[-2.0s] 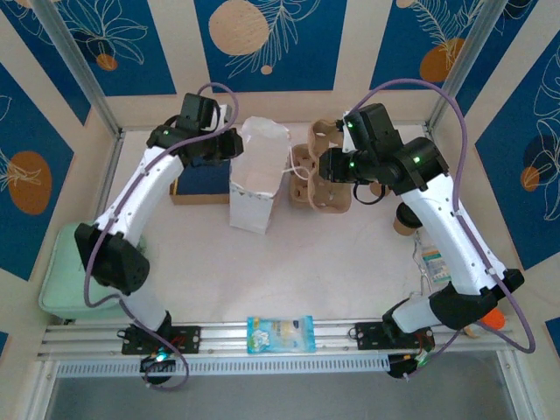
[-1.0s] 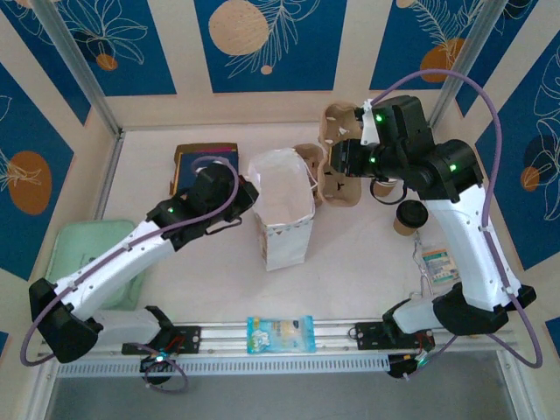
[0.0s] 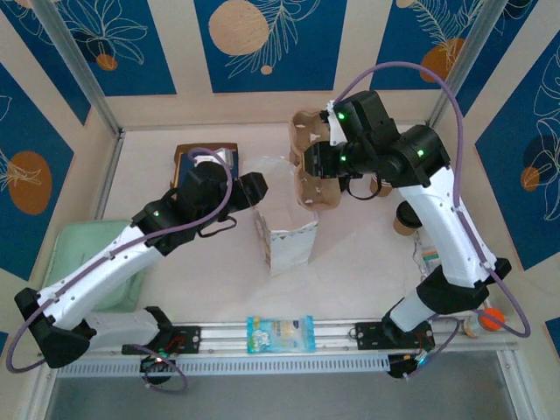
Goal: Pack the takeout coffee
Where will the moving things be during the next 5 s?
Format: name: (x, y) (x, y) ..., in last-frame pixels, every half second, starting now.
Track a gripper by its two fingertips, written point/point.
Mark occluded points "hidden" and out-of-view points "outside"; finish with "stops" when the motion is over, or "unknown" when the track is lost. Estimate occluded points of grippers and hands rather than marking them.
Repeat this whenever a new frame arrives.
brown cardboard cup carrier: (315, 159) (303, 167) (292, 175) (282, 182) (281, 185) (279, 189) (279, 192) (282, 198) (284, 202) (285, 207) (285, 209)
robot's left gripper: (245, 188)/(263, 181) (211, 161)/(232, 154) (226, 171)/(245, 167) (231, 180)/(241, 178) stops
robot's right gripper: (310, 161)/(320, 160) (290, 167)/(300, 165) (278, 177)/(288, 174) (278, 184)/(288, 181) (275, 187)/(285, 183) (275, 188)/(285, 184) (275, 191)/(285, 187) (278, 199)/(288, 195) (282, 199)/(292, 195) (282, 207)/(291, 203) (281, 208)/(289, 205)

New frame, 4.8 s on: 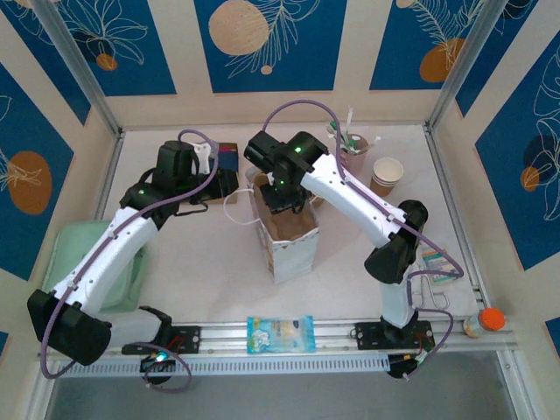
white paper bag: (283, 223) (284, 224) (285, 225) (285, 226) (286, 229) (286, 231) (287, 232) (287, 234) (284, 236) stops
brown cardboard cup carrier: (284, 208) (285, 210) (285, 212) (286, 211) (287, 217) (287, 222) (286, 226) (286, 231) (284, 239) stops
robot's right gripper: (280, 207)/(288, 204) (282, 211)/(290, 208) (281, 212)/(289, 209) (283, 209)/(291, 206) (285, 218)/(293, 214) (285, 226)/(293, 222) (288, 236)/(295, 234) (288, 247)/(295, 245) (285, 253)/(296, 250) (278, 260)/(302, 255) (273, 256)/(304, 247)

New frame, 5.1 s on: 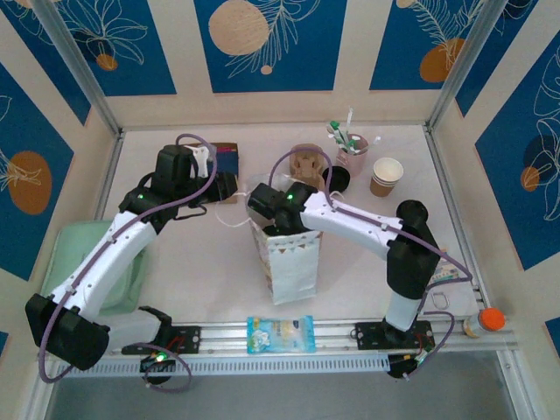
white paper bag: (285, 238) (288, 239) (289, 240) (287, 238) (276, 228) (266, 218) (261, 213) (266, 212) (274, 220) (283, 231) (288, 232)
brown cardboard cup carrier: (284, 241) (285, 246) (284, 249) (283, 246) (275, 236) (268, 225) (264, 205) (261, 209) (272, 225) (288, 242) (290, 241)
robot's left gripper: (227, 183)/(235, 182) (224, 182)/(235, 180) (223, 187)/(239, 186) (235, 192)/(251, 193) (247, 191)/(251, 192) (234, 182)/(235, 182) (237, 182)/(237, 182) (238, 178)/(238, 178) (253, 182)/(253, 182) (257, 183)/(257, 183) (256, 184)/(259, 184)
robot's right gripper: (271, 252)/(303, 243) (267, 241)/(300, 232) (261, 207)/(299, 195) (289, 206)/(320, 197) (300, 204)/(304, 203) (294, 194)/(295, 194) (290, 189)/(290, 189) (294, 187)/(294, 187) (305, 203)/(305, 203) (312, 206)/(312, 206) (315, 205)/(318, 204)

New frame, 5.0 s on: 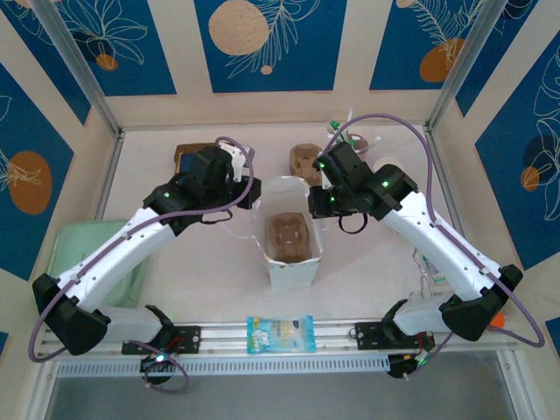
coffee cup with black lid: hidden (409, 218) (409, 218) (409, 218) (409, 218) (409, 218) (409, 218) (407, 219) (400, 219) stops
robot's left gripper: (257, 184)/(259, 184) (244, 178)/(264, 182) (227, 178)/(252, 184) (214, 198)/(239, 199) (208, 195)/(231, 195) (205, 196)/(228, 196) (203, 199)/(226, 199) stops
robot's right gripper: (315, 205)/(318, 204) (302, 200)/(334, 196) (372, 180)/(408, 193) (404, 198)/(433, 220) (399, 205)/(427, 225) (396, 206)/(425, 223) (396, 207)/(424, 223) (394, 207)/(424, 222) (386, 205)/(416, 218) (389, 203)/(420, 215) (385, 204)/(414, 219)

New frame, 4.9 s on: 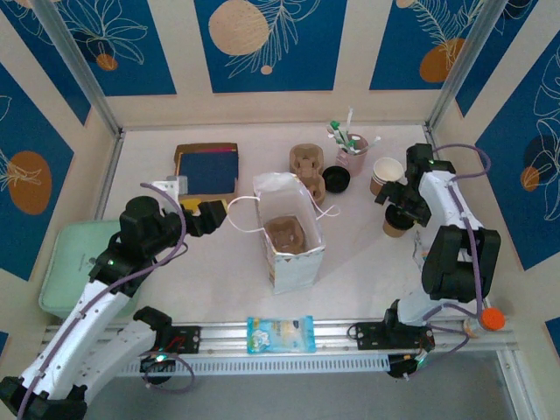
coffee cup with black lid: (398, 220) (390, 218) (384, 216) stops
robot's right gripper: (385, 206)/(415, 220) (372, 201)/(400, 217) (374, 197)/(403, 212) (377, 204)/(407, 218) (371, 212)/(401, 224) (369, 213)/(399, 225) (369, 213)/(398, 224) (368, 215)/(397, 226) (368, 218)/(397, 229) stops

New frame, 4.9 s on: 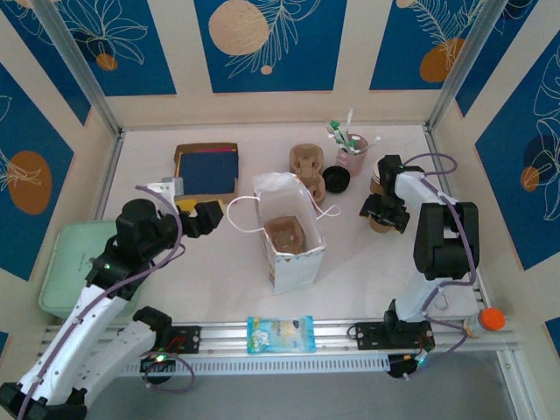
coffee cup with black lid: (384, 216) (381, 211) (371, 196) (353, 178) (327, 174) (304, 185) (291, 200) (288, 206) (287, 210) (286, 212) (285, 214)
robot's left gripper: (196, 201)/(220, 201) (193, 202)/(218, 202) (194, 203)/(218, 203) (196, 200)/(220, 201) (200, 194)/(223, 195) (215, 178)/(240, 181) (241, 168)/(264, 174) (256, 171)/(276, 180) (263, 179)/(269, 182) (262, 189)/(264, 190) (258, 190)/(262, 192)
robot's right gripper: (370, 220)/(394, 229) (368, 220)/(393, 229) (360, 200)/(386, 208) (344, 179)/(371, 187) (319, 172)/(346, 174) (292, 191)/(321, 186) (284, 203)/(313, 196) (281, 215)/(311, 208) (291, 215)/(320, 206) (299, 207)/(329, 196) (283, 216)/(312, 202)

